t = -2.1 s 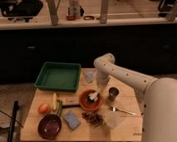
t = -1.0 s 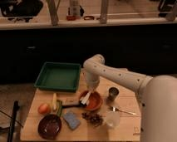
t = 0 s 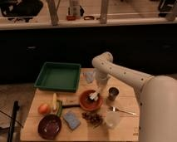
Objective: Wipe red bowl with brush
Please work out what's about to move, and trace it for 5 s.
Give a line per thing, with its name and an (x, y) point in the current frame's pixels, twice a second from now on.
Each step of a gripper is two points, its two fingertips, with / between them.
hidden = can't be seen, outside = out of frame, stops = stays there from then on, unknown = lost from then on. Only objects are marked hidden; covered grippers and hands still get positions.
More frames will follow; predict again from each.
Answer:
white brush with black bristles: (94, 96) (88, 95) (86, 98) (90, 100) (95, 97) (93, 93) (88, 97) (90, 99) (92, 98) stops
robot's right gripper: (101, 92)/(101, 92) (95, 90)/(94, 89) (91, 95)/(90, 94) (100, 98)/(99, 97) (102, 93)/(102, 93) (100, 90)/(99, 90) (95, 92)/(94, 92) (99, 95)/(98, 94) stops

